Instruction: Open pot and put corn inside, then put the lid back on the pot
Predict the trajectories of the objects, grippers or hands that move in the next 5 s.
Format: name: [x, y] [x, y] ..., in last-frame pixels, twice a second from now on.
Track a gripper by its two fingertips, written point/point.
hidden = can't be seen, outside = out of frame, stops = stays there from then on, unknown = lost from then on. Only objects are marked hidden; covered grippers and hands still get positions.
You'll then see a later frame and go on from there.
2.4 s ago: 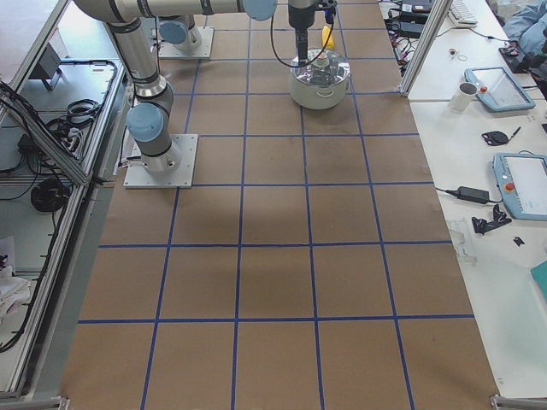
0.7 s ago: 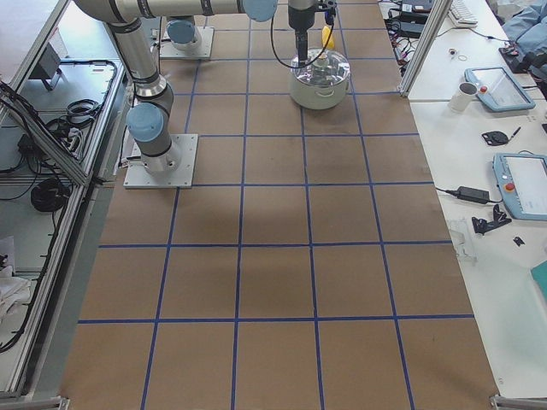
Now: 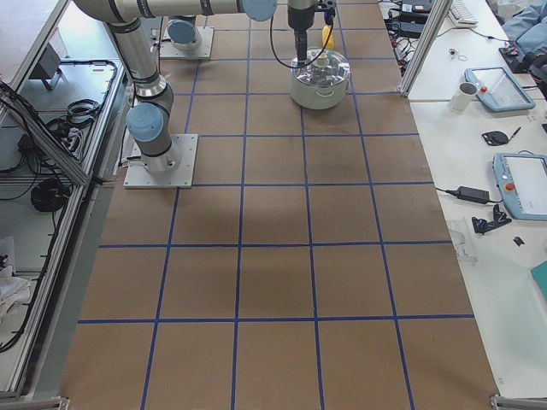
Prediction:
glass pot lid: [320, 67] [320, 67] [320, 67] [320, 67] [320, 67] [320, 67] [320, 67] [317, 65] [313, 60] [309, 56] [305, 55]
yellow corn cob: [327, 38] [327, 38] [327, 38] hidden hidden hidden hidden hidden hidden [323, 19] [324, 28]
left gripper: [302, 67]/[301, 56] [311, 67]/[310, 57] [323, 62]/[321, 52] [326, 62]/[324, 53] [326, 64]/[324, 55] [326, 66]/[324, 57] [325, 65]/[324, 58] [323, 61]/[322, 56] [319, 56]/[318, 51] [315, 51]/[314, 46] [312, 50]/[311, 45]
right gripper: outside outside outside outside outside [332, 38]/[322, 39] [332, 38]/[323, 39] [331, 35]/[322, 36] [329, 28]/[321, 29] [328, 21]/[319, 22] [328, 27]/[320, 29]

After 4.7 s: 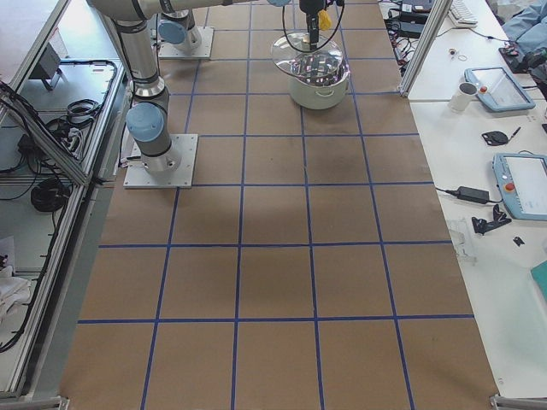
glass pot lid: [307, 54] [304, 56] [301, 59] [300, 60] [300, 60] [300, 60] [298, 60] [300, 60] [307, 58] [314, 56] [318, 57]
yellow corn cob: [323, 19] [324, 35] [325, 51] [324, 63] [320, 71] [318, 77] stops
left gripper: [314, 49]/[313, 44] [311, 51]/[310, 46] [308, 53]/[307, 48] [307, 55]/[306, 50] [307, 55]/[306, 50] [307, 55]/[306, 50] [306, 55]/[305, 50] [307, 55]/[306, 49] [313, 54]/[313, 48] [320, 53]/[319, 47] [323, 54]/[322, 49]
right gripper: [327, 18]/[319, 20] [328, 34]/[320, 36] [329, 50]/[322, 52] [330, 56]/[321, 60] [331, 54]/[320, 59] [331, 47]/[318, 51] [327, 28]/[315, 26] outside outside outside outside

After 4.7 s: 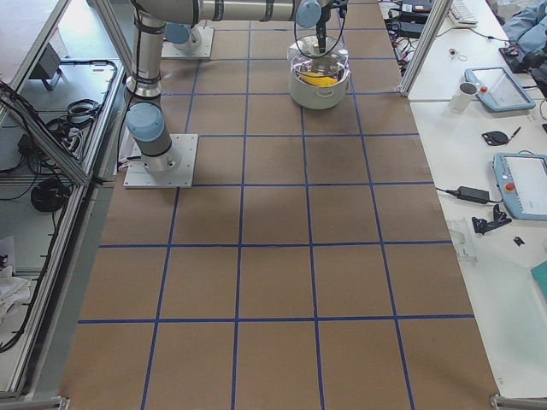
glass pot lid: [317, 55] [318, 59] [320, 62] [319, 64] stops
left gripper: [322, 52]/[321, 47] [324, 56]/[323, 50] [326, 59]/[325, 54] [325, 60]/[324, 55] [325, 62]/[324, 57] [325, 62]/[324, 57] [326, 63]/[325, 58] [326, 65]/[325, 58] [322, 63]/[321, 53] [316, 56]/[315, 46] [302, 64]/[301, 54]

